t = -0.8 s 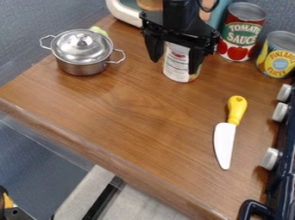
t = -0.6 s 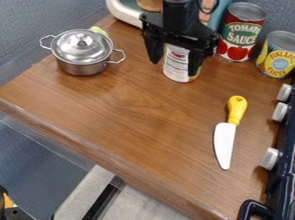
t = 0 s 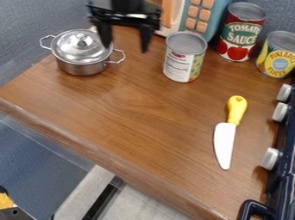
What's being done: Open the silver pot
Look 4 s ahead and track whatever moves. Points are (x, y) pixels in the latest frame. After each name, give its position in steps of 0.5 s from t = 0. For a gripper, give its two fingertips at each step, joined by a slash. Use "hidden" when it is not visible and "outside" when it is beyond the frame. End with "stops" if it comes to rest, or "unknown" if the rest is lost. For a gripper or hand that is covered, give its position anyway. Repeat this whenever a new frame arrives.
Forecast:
silver pot lid: (82, 46) (82, 46) (82, 46) (83, 45) (84, 45) (98, 46) (130, 49) (162, 115) (177, 152)
silver pot with two handles: (83, 53) (83, 53) (83, 53) (84, 52) (85, 52) (92, 56) stops
black robot gripper: (107, 47)/(144, 51) (69, 39)/(109, 42) (58, 38)/(96, 39) (69, 41)/(98, 42) (77, 42)/(91, 42) (92, 38)/(106, 40) (121, 40)/(136, 41) (155, 109)/(170, 111) (169, 145)/(186, 150)

